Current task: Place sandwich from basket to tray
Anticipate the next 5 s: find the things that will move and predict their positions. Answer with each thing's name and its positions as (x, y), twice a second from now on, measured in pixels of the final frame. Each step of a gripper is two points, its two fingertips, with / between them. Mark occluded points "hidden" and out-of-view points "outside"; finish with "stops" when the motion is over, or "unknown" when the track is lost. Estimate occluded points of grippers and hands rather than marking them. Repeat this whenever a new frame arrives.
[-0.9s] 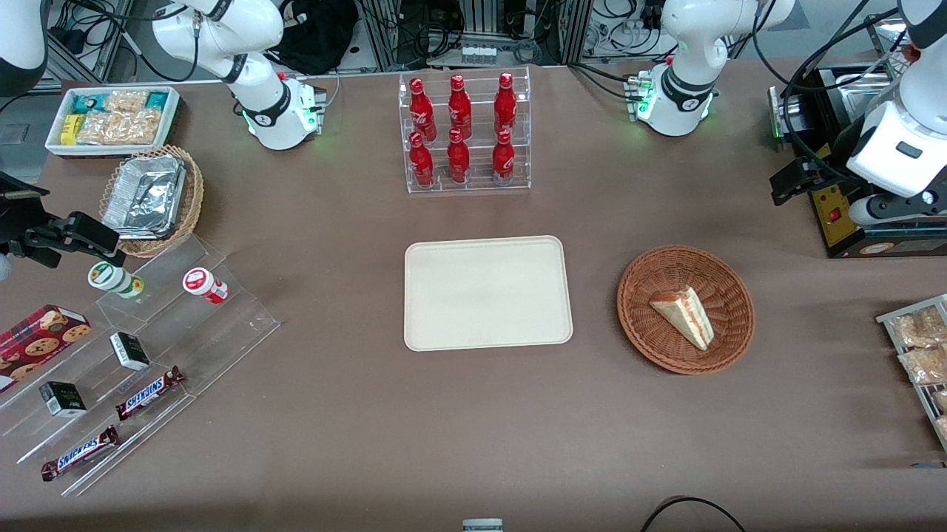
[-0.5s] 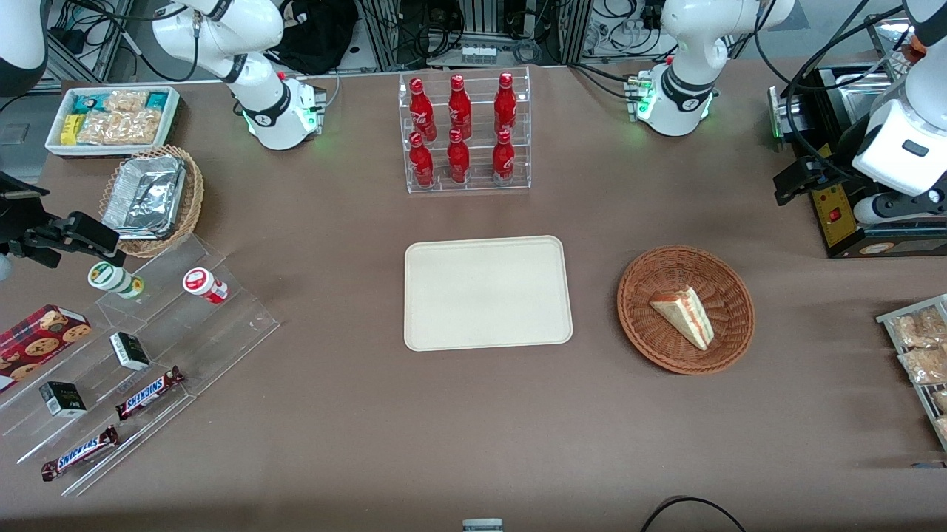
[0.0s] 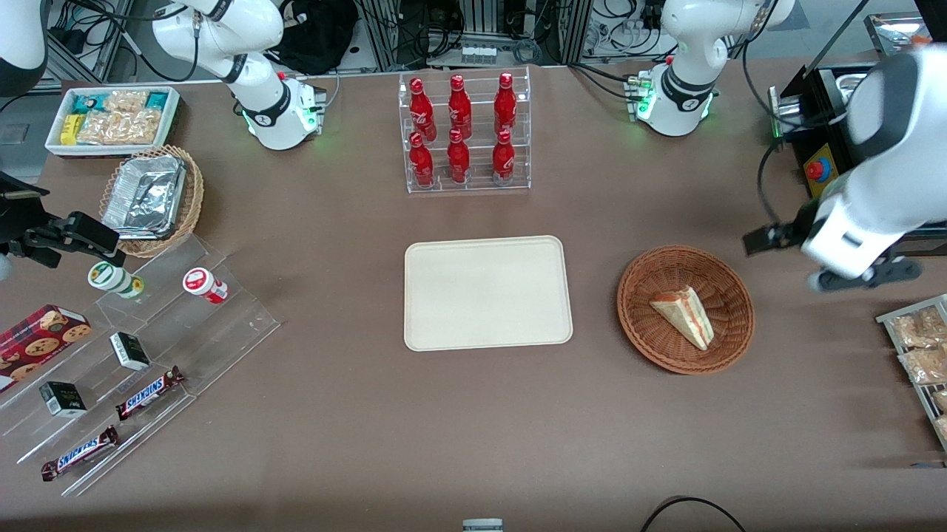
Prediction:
triangular sandwich: (685, 315) (685, 315) (685, 315) (685, 315) (687, 318) (693, 318) (661, 310) (555, 295) (507, 301) (494, 295) (491, 292)
gripper: (750, 250)/(803, 241) (716, 289)/(754, 267) (687, 301)/(718, 276) (673, 307)/(703, 283) (673, 305)/(695, 287) (690, 305)/(698, 299) (669, 294)/(677, 290) (544, 267)/(550, 265) (500, 277)/(506, 276) (491, 272)/(496, 272) (480, 269)/(500, 267)

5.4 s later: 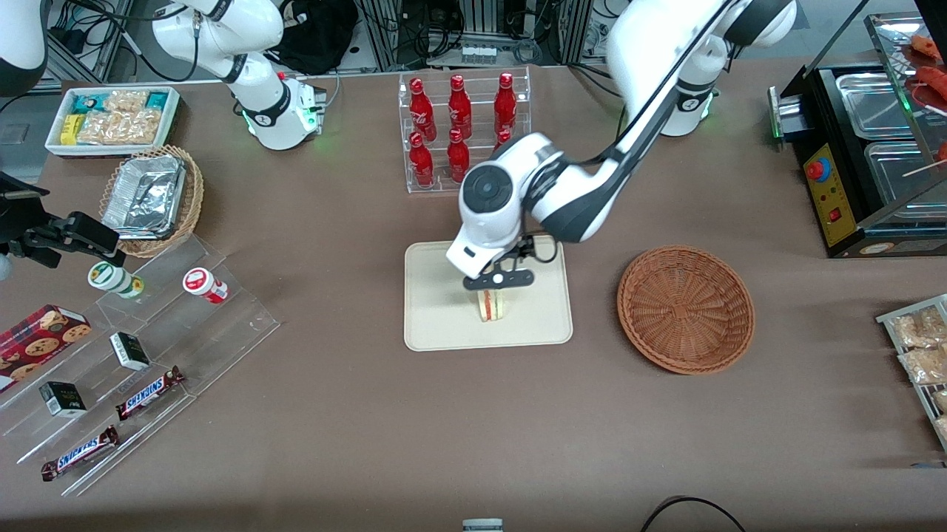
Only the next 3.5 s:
gripper: (479, 264)/(520, 259) (572, 260)/(620, 243) (691, 251)/(746, 235) (763, 223)/(822, 213) (782, 212)/(843, 204) (790, 216)/(852, 207) (801, 196)/(864, 185) (798, 193)/(860, 183)

